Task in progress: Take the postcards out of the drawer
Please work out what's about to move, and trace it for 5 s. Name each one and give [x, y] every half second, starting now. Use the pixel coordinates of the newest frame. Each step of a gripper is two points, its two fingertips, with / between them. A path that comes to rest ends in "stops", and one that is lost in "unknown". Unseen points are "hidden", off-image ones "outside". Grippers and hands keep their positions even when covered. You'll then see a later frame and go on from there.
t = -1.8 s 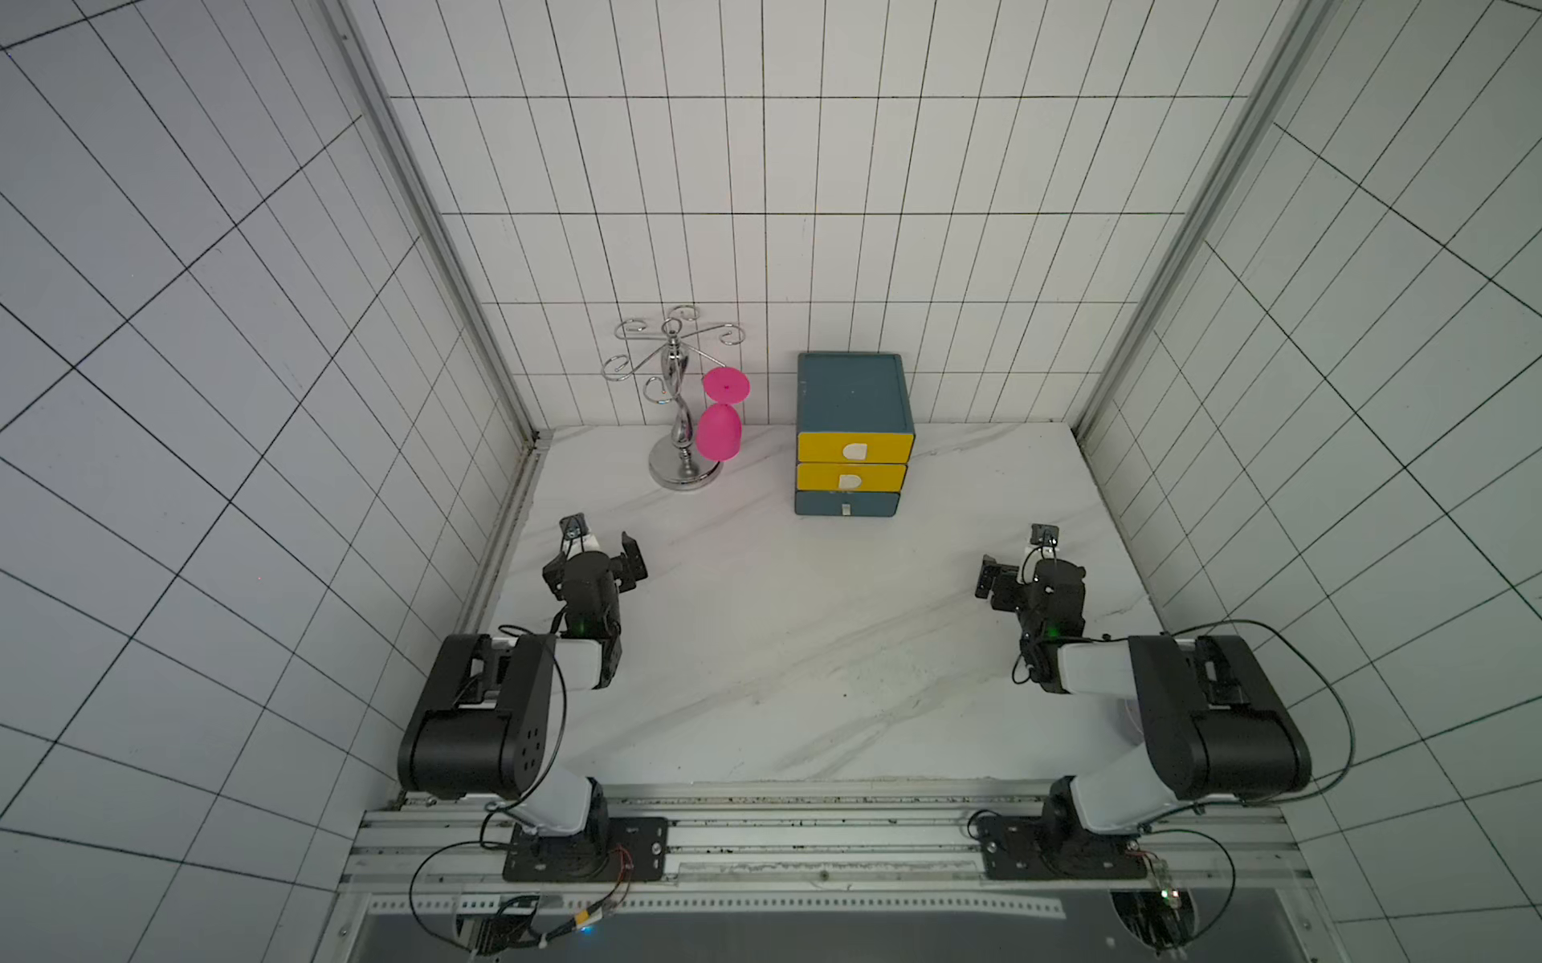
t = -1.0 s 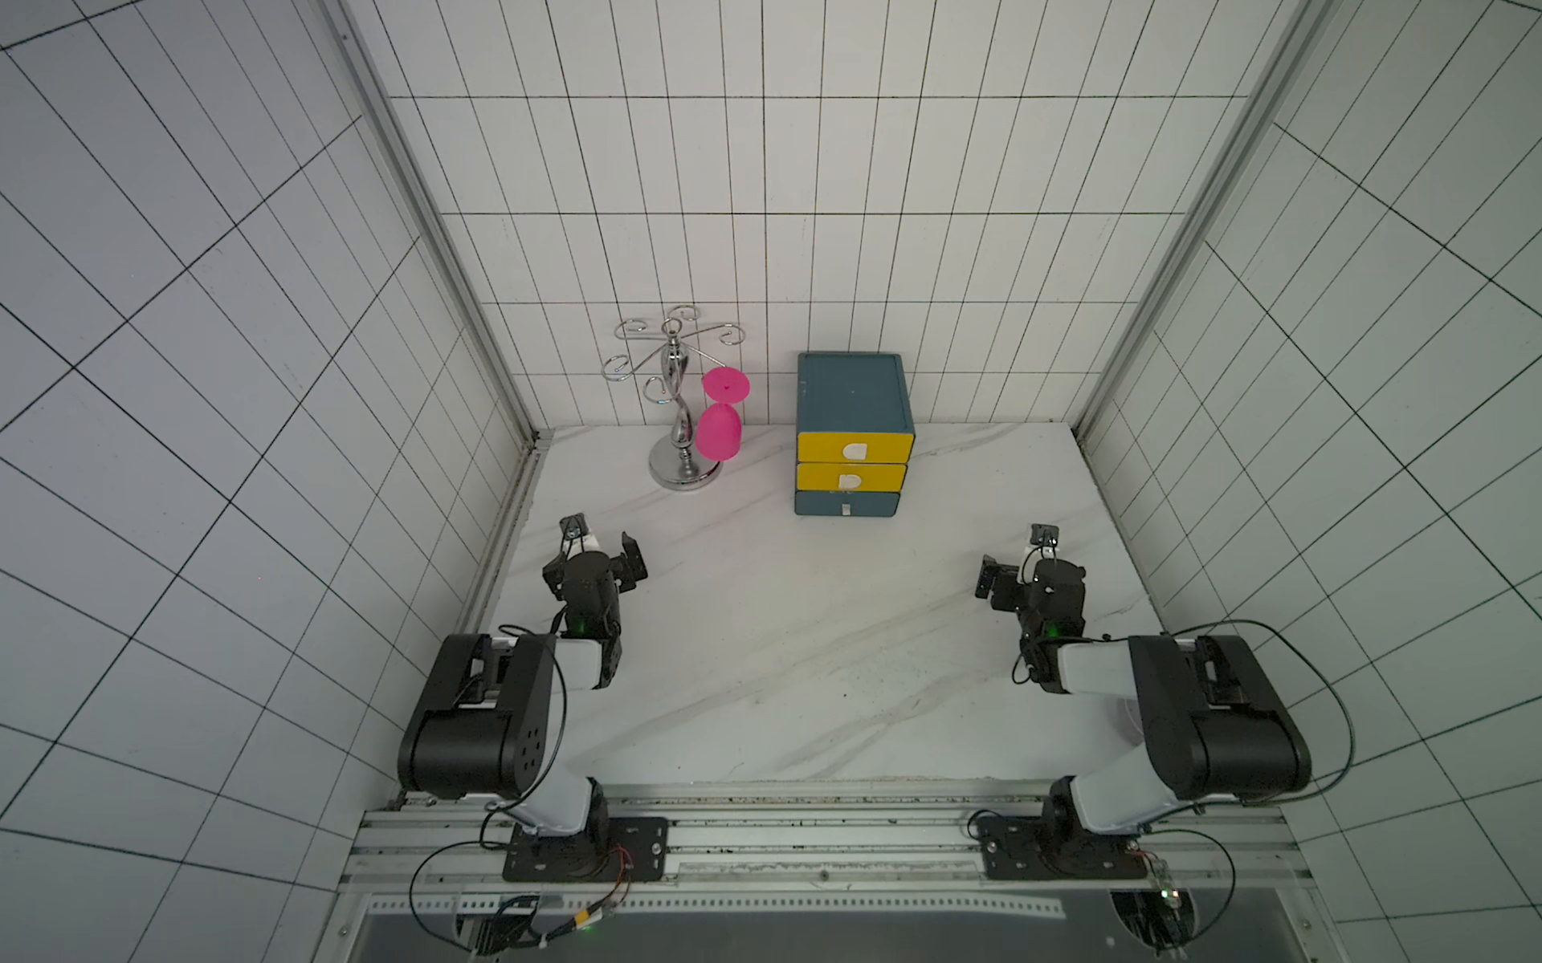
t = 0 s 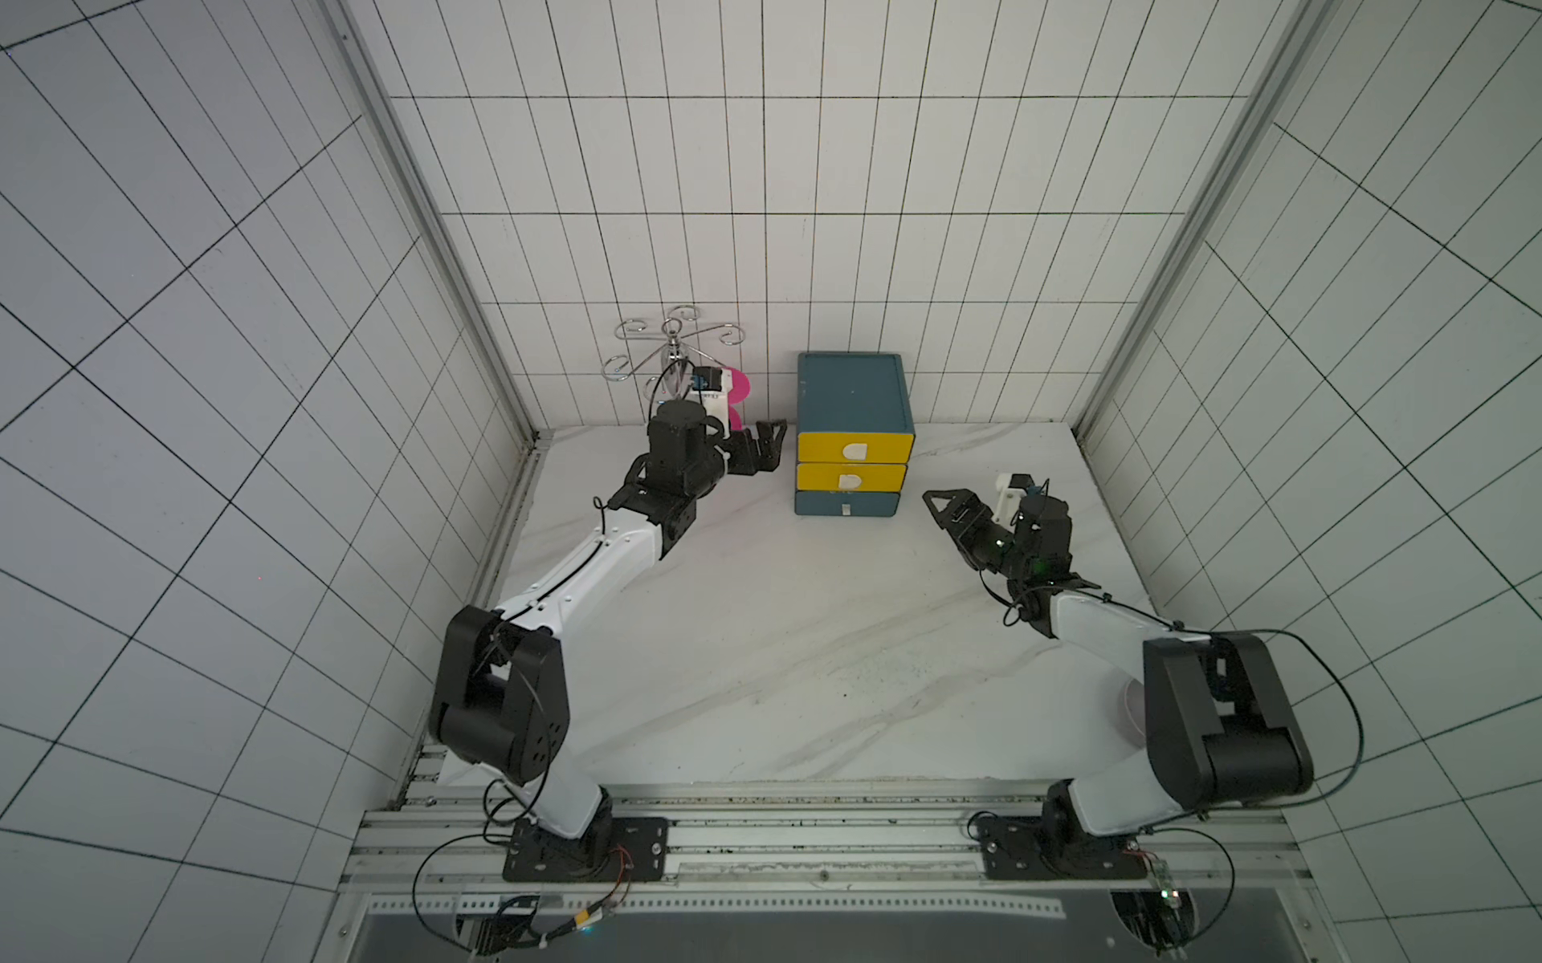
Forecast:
upper yellow drawer: [855, 448] [855, 448] [855, 448] [855, 448] [855, 448] [855, 455] [857, 470] [858, 479] stops
red postcard: hidden hidden hidden hidden hidden [843, 436] [841, 460] [842, 475] stops
robot's left gripper: [733, 422]/[785, 424] [767, 407]/[821, 414] stops
robot's right gripper: [924, 493]/[945, 524] [891, 439]/[895, 471] [860, 435]/[861, 465] [856, 436]/[857, 460] [857, 440]/[856, 456] [856, 456]/[856, 471] [858, 492]/[858, 507] [857, 510]/[857, 525] [858, 517]/[858, 532] [859, 521]/[859, 536] [860, 521]/[861, 544]

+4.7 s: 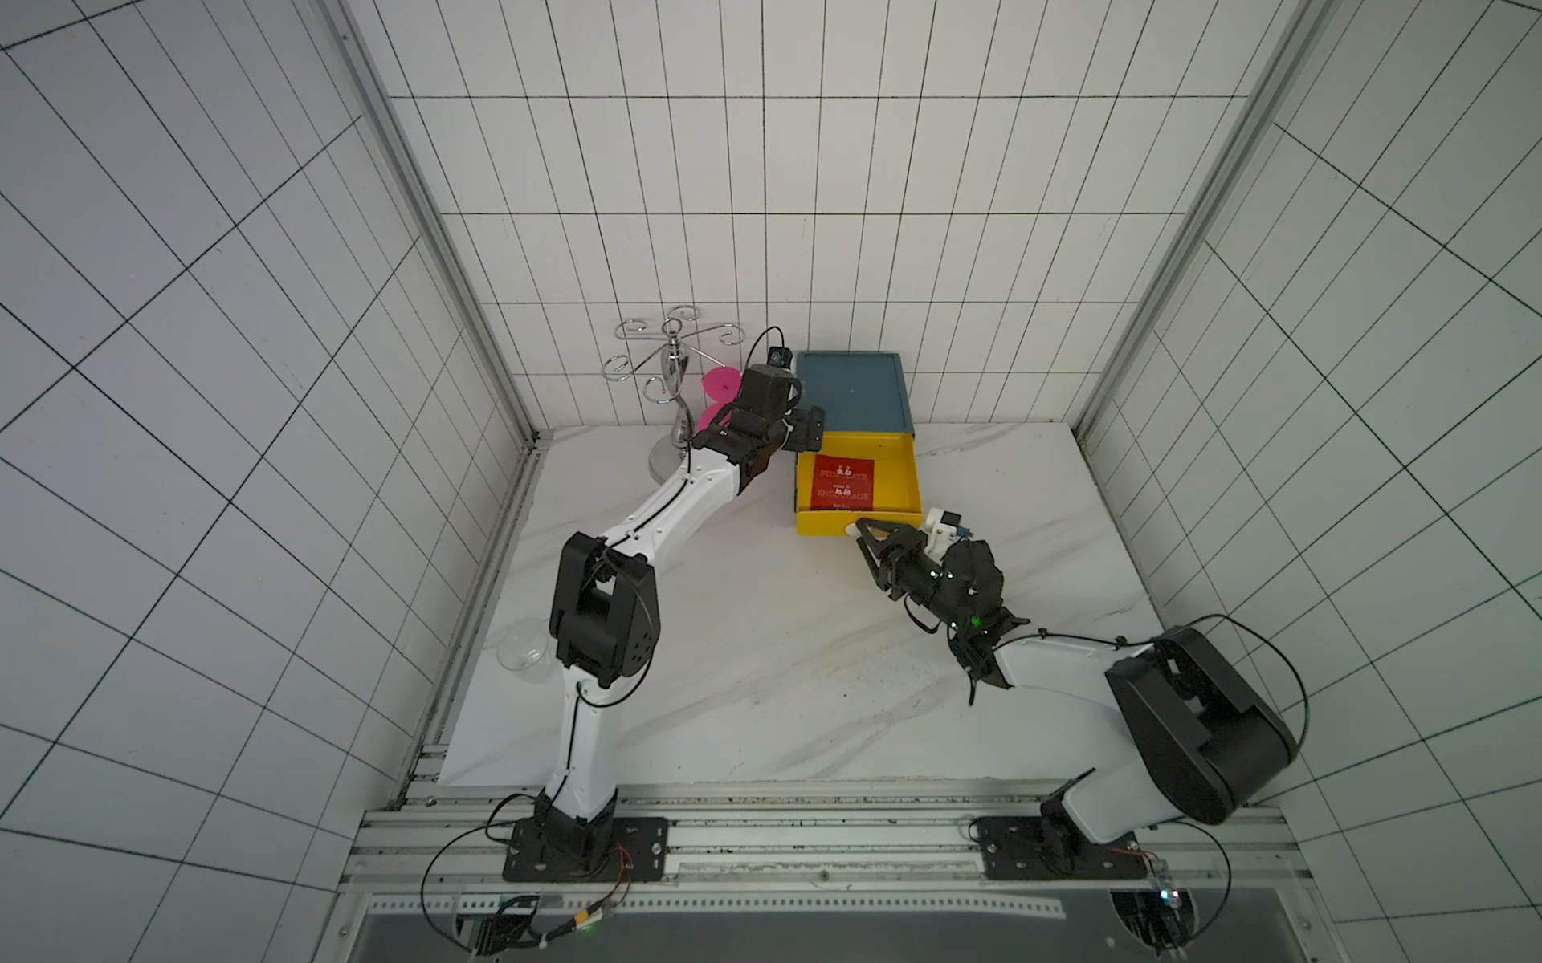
robot's left gripper: [765, 411]/[818, 418] [759, 396]/[815, 402] [731, 440]/[787, 439] [738, 478]/[790, 476] [744, 478]/[795, 472] [759, 478]/[807, 471] [766, 475]/[813, 469] [772, 476]/[818, 470] stops
robot's right gripper: [858, 521]/[859, 540] [862, 524]/[865, 551] [891, 501]/[917, 525] [880, 464]/[927, 481] [865, 468]/[911, 484] [845, 458]/[891, 472] [836, 469]/[883, 481] [833, 474]/[879, 487] [823, 465]/[868, 481] [821, 457]/[860, 476] [826, 451]/[858, 471]

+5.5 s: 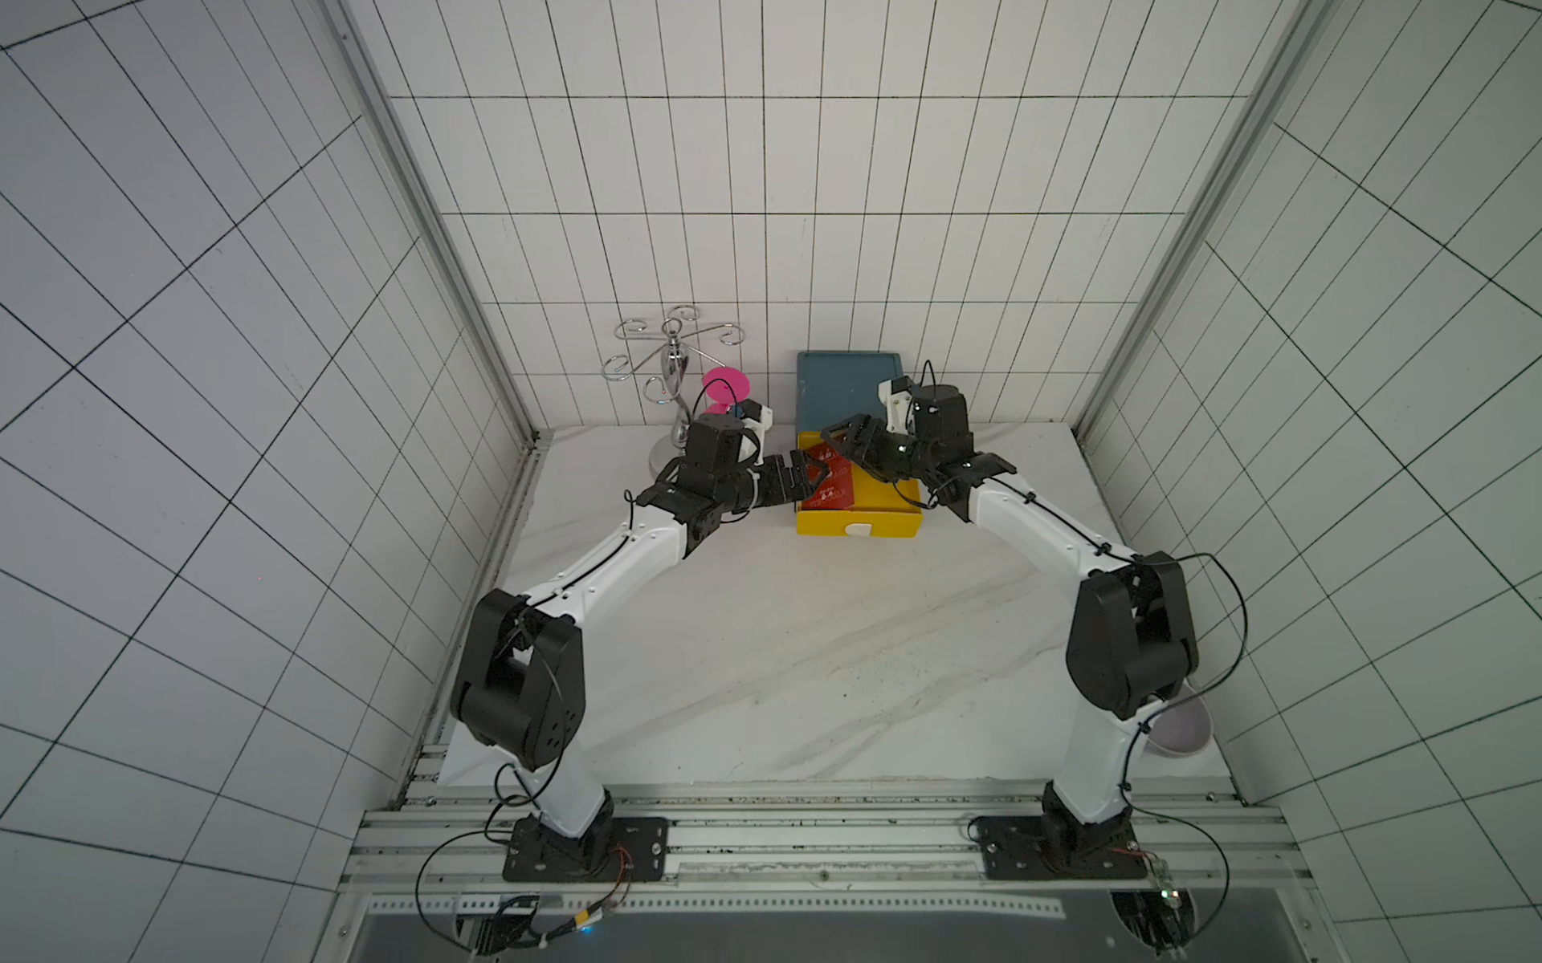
red postcard: [826, 479] [826, 477] [829, 471] [845, 450] [849, 481] [828, 550] [818, 559] [796, 574] [766, 616] [734, 663] [725, 670]
robot's left gripper: [783, 479]/[827, 469] [782, 477]/[826, 467] [772, 473]/[817, 462] [726, 458]/[772, 443] [751, 489]/[777, 484] [768, 524]/[778, 520] [774, 517]/[777, 516] [765, 529]/[765, 529] [734, 586]/[734, 586] [720, 619]/[720, 619] [709, 624]/[709, 624]
robot's right gripper: [824, 432]/[847, 448] [834, 447]/[847, 457] [847, 450]/[848, 451] [863, 430]/[864, 431] [871, 450]/[872, 451] [842, 509]/[842, 510] [832, 520]/[832, 520] [832, 520]/[846, 540] [901, 486]/[922, 500] stops

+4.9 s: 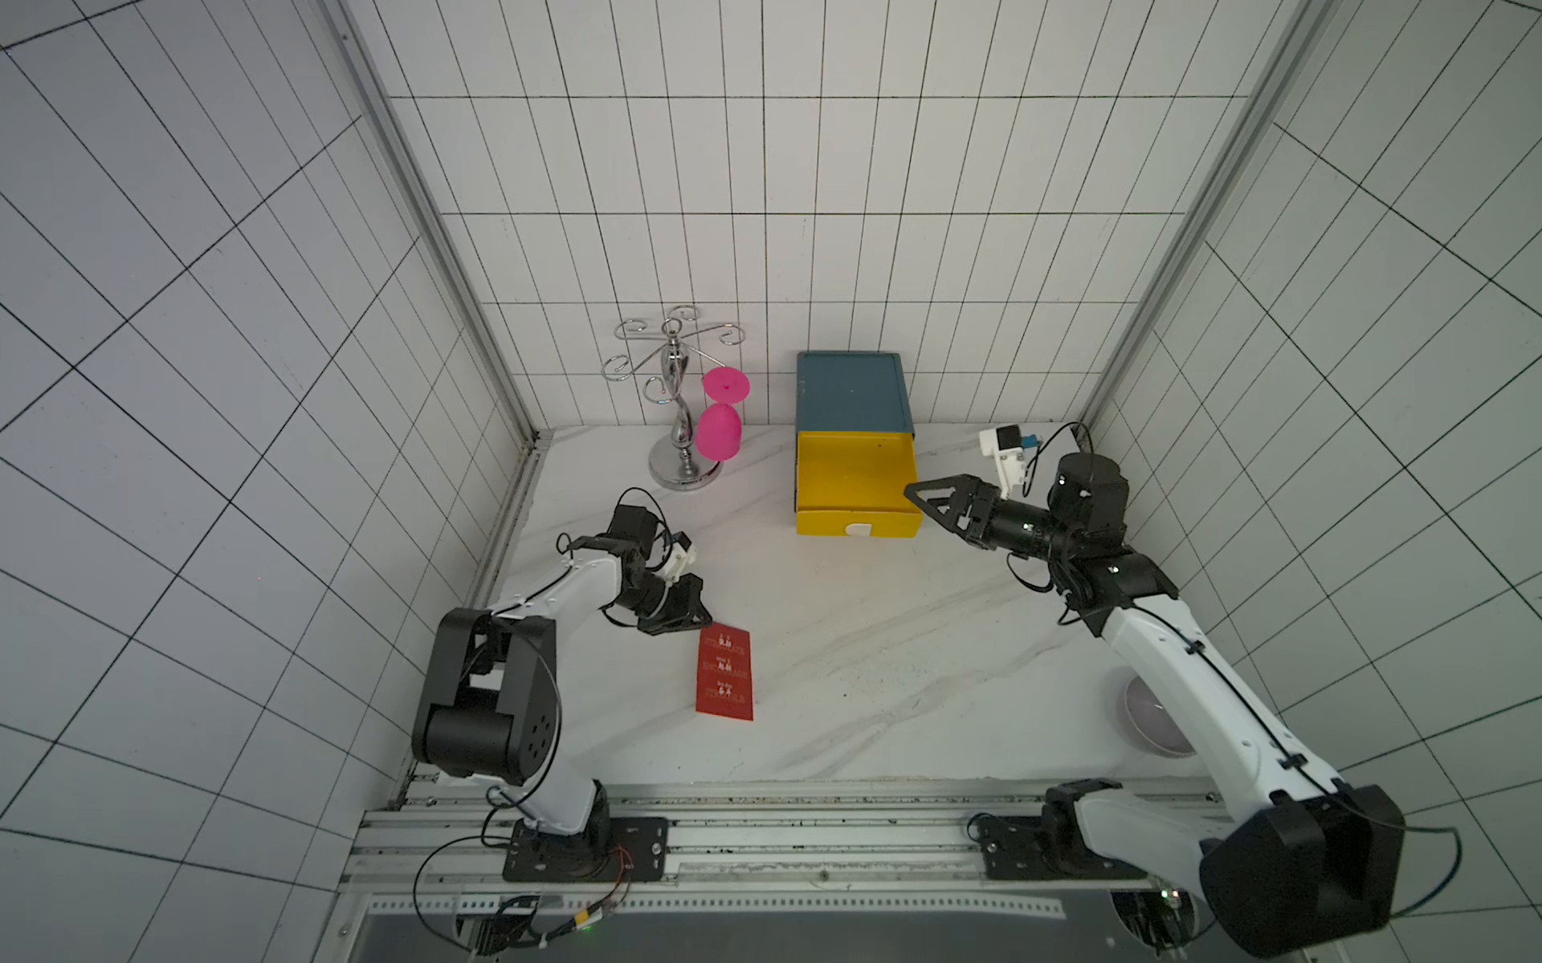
robot's left gripper: [710, 623]/[711, 623] [702, 626]/[707, 625] [694, 629]/[701, 627] [683, 665]/[695, 660] [685, 707]/[696, 700] [690, 704]/[702, 696] [691, 701]/[703, 693] [704, 700]/[716, 691] [702, 701]/[718, 689] [718, 572]/[740, 562] [760, 555]/[784, 551]
robot's right gripper: [907, 489]/[927, 504] [906, 495]/[925, 512] [906, 495]/[925, 512] [905, 500]/[925, 517] [906, 507]/[926, 523] [910, 510]/[929, 527] [911, 512]/[930, 529] [910, 512]/[930, 530] [915, 511]/[935, 529] [937, 448]/[974, 467] [922, 419]/[966, 440]

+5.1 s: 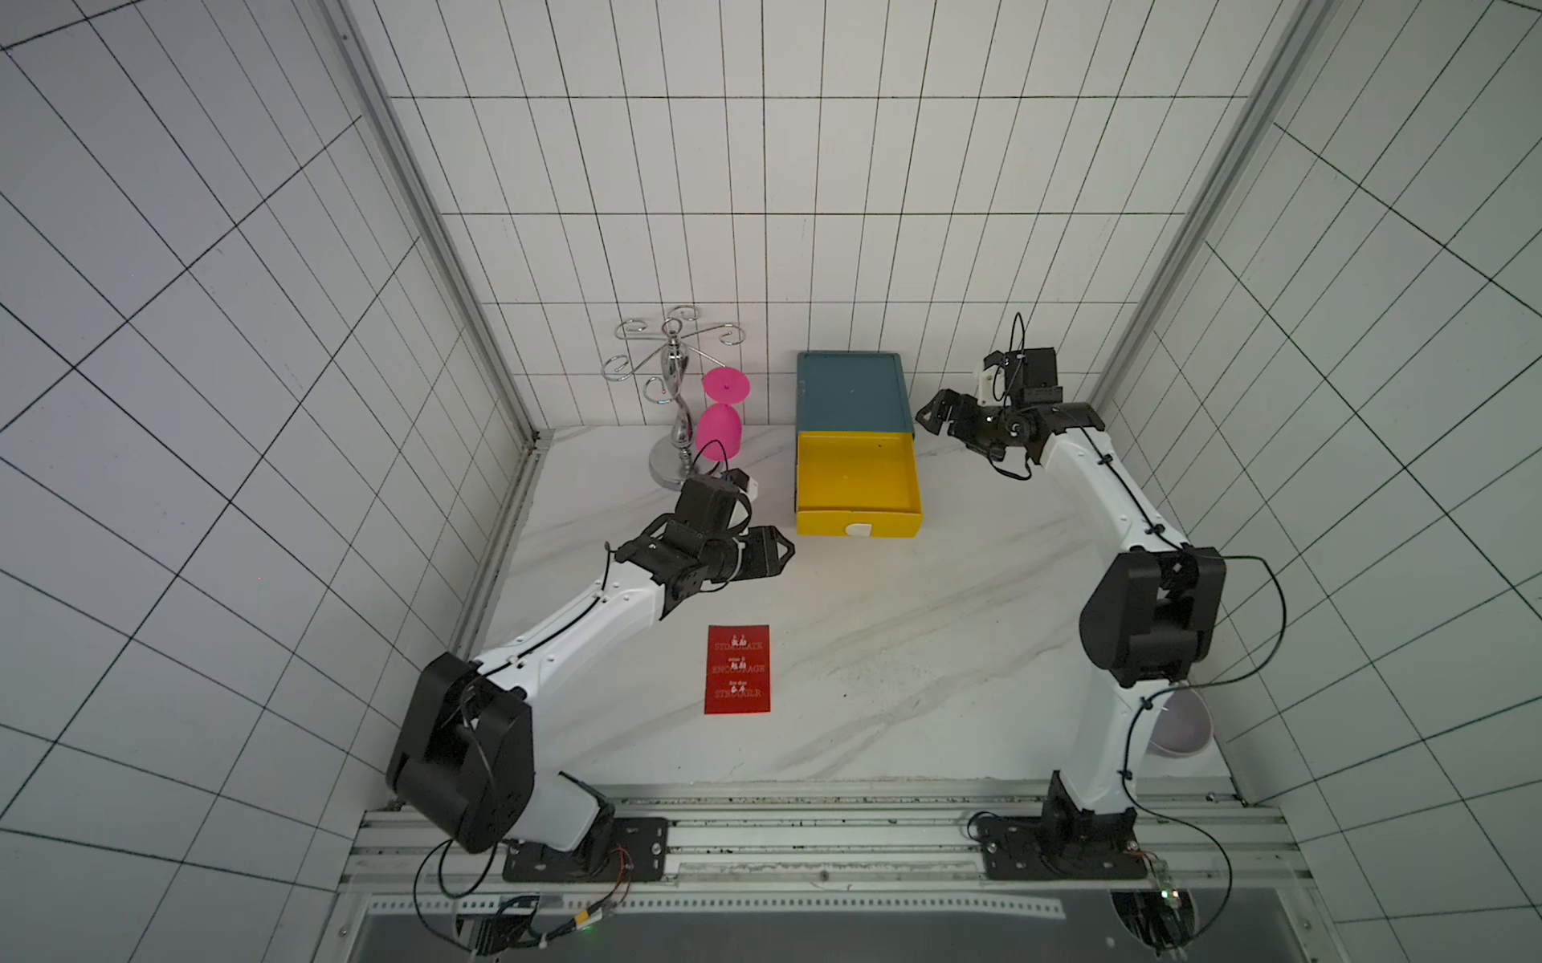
upper yellow drawer: [858, 484] [857, 483] [856, 482] [855, 479] [855, 464] [853, 452] stops
robot's left gripper: [768, 553]/[793, 549] [786, 533]/[812, 530] [789, 527]/[817, 523] [794, 527]/[824, 524] [795, 491]/[830, 488] [793, 457]/[832, 456] [790, 452]/[830, 450] [784, 456]/[826, 453] [769, 393]/[812, 390] [811, 386]/[836, 379] [835, 390]/[857, 380]
robot's right gripper: [920, 415]/[963, 435] [909, 403]/[951, 423] [897, 412]/[940, 429] [895, 413]/[939, 429] [895, 413]/[938, 428] [894, 413]/[938, 428] [893, 414]/[936, 430] [895, 413]/[938, 430] [908, 385]/[943, 409] [876, 473]/[892, 503] [862, 464]/[865, 491]

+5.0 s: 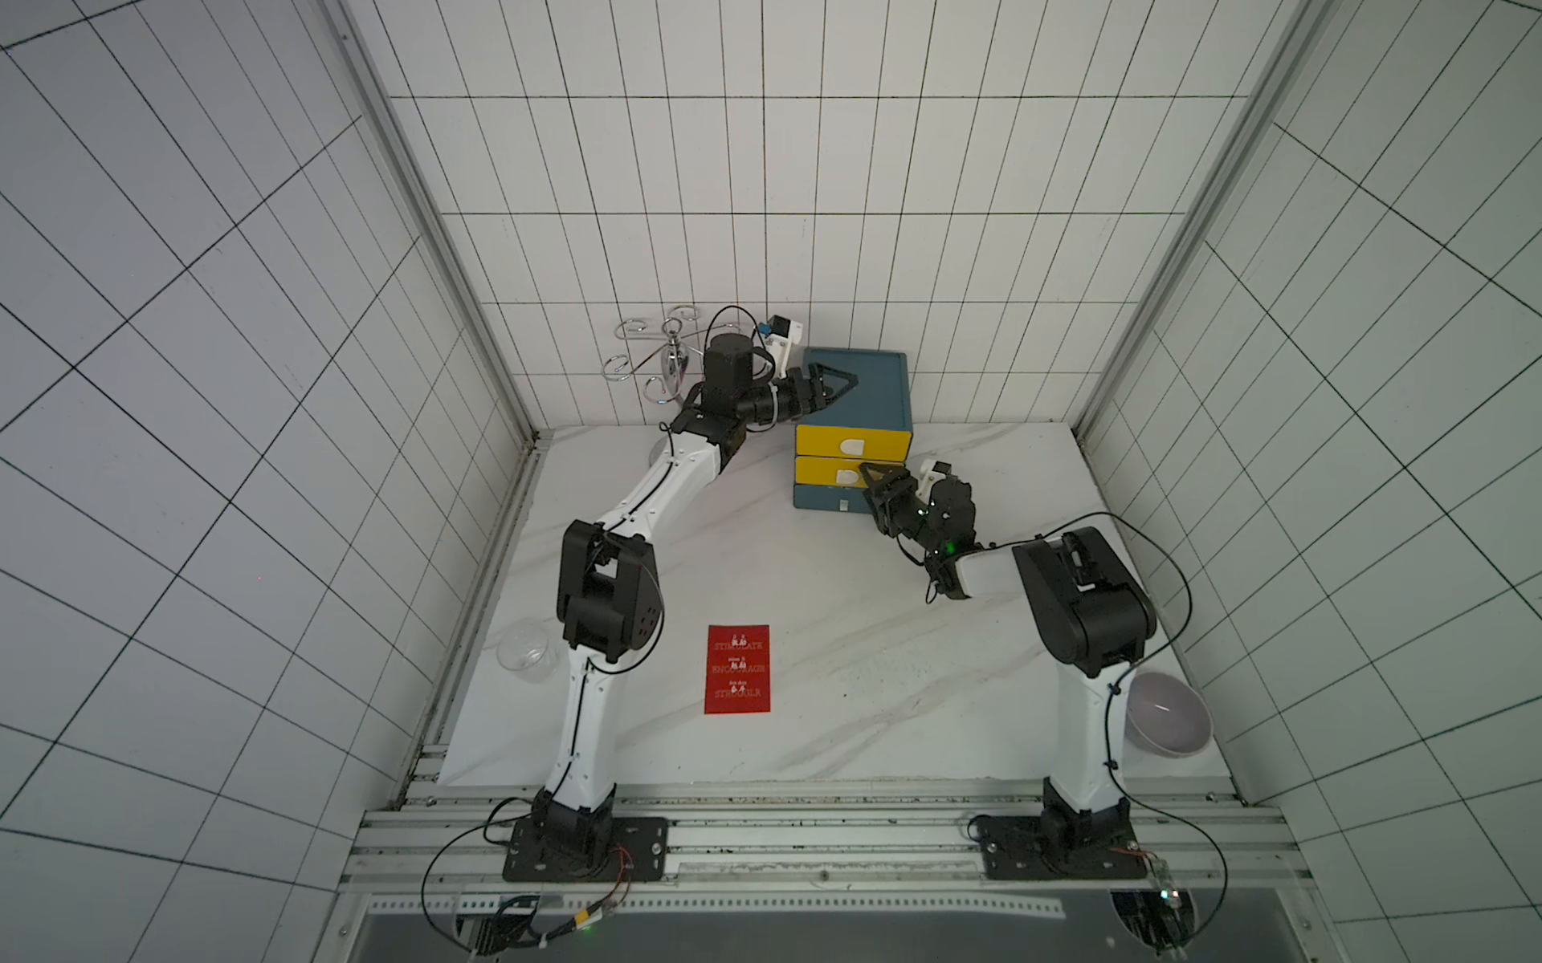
robot's left gripper: [835, 390]/[857, 380] [834, 404]/[856, 391] [831, 405]/[853, 392] [799, 386]/[826, 375] [800, 394]/[829, 386] [811, 397]/[842, 394] [796, 398]/[833, 396] [793, 415]/[827, 412] [802, 423]/[836, 422] stops
robot's right gripper: [862, 464]/[865, 491] [854, 460]/[854, 482] [852, 458]/[850, 481] [844, 463]/[843, 486] [842, 457]/[841, 480] [843, 458]/[842, 481] [846, 463]/[845, 487] [845, 466]/[845, 489] [850, 461]/[849, 484] [851, 470]/[850, 482] [857, 507]/[856, 520]

